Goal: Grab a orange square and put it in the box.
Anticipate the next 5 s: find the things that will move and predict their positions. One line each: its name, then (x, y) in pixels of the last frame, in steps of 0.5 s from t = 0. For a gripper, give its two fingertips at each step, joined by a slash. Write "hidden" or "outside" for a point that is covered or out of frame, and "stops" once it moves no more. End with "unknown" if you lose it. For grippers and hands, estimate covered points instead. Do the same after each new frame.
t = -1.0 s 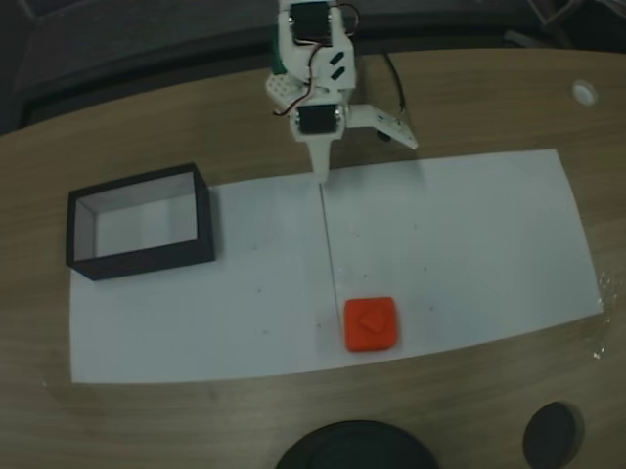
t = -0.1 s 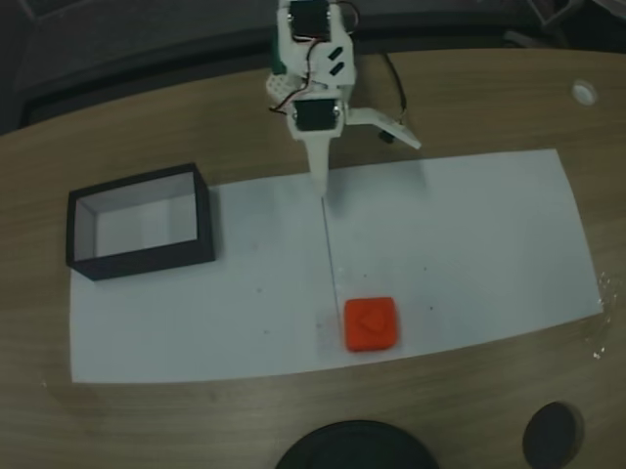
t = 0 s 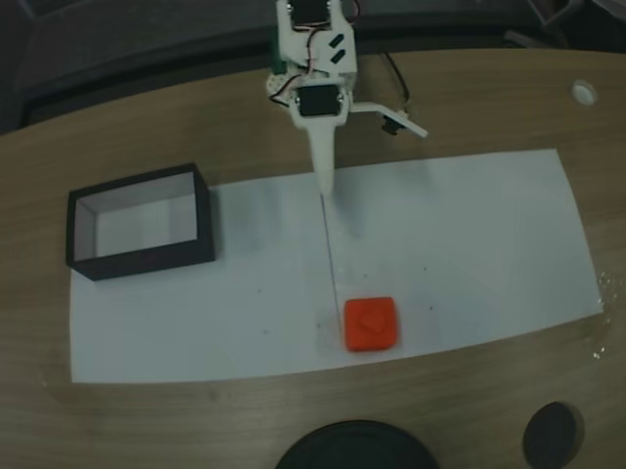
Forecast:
orange cube: (371, 323) (371, 323) (371, 323) (371, 323) (370, 322) (369, 318) (367, 315) (368, 314) (372, 319) (372, 317) (337, 311)
gripper: (325, 190)/(325, 196) (363, 175)/(382, 182) (379, 243)/(404, 309) (360, 280)/(372, 352) (368, 285)/(384, 346) (371, 296)/(377, 314) (371, 293)/(386, 347) (369, 285)/(388, 354) (376, 277)/(396, 349) (361, 290)/(372, 358) (359, 294)/(364, 326)

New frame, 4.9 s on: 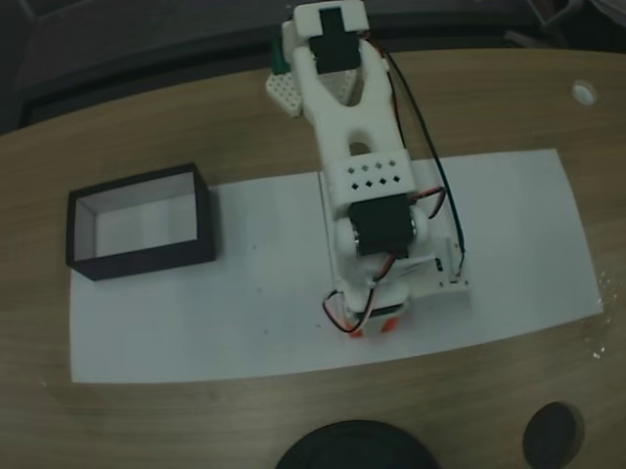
orange cube: (370, 310) (208, 315) (78, 208) (86, 190) (101, 204) (110, 215) (108, 221) (106, 228) stops
gripper: (363, 293)/(368, 325) (214, 296)/(205, 329) (68, 182)/(41, 202) (92, 178)/(67, 199) (111, 195)/(90, 218) (112, 195)/(77, 233) (111, 199)/(100, 211) (213, 199)/(213, 199) (317, 141)/(317, 141) (306, 146)/(306, 146) (313, 141)/(313, 141)

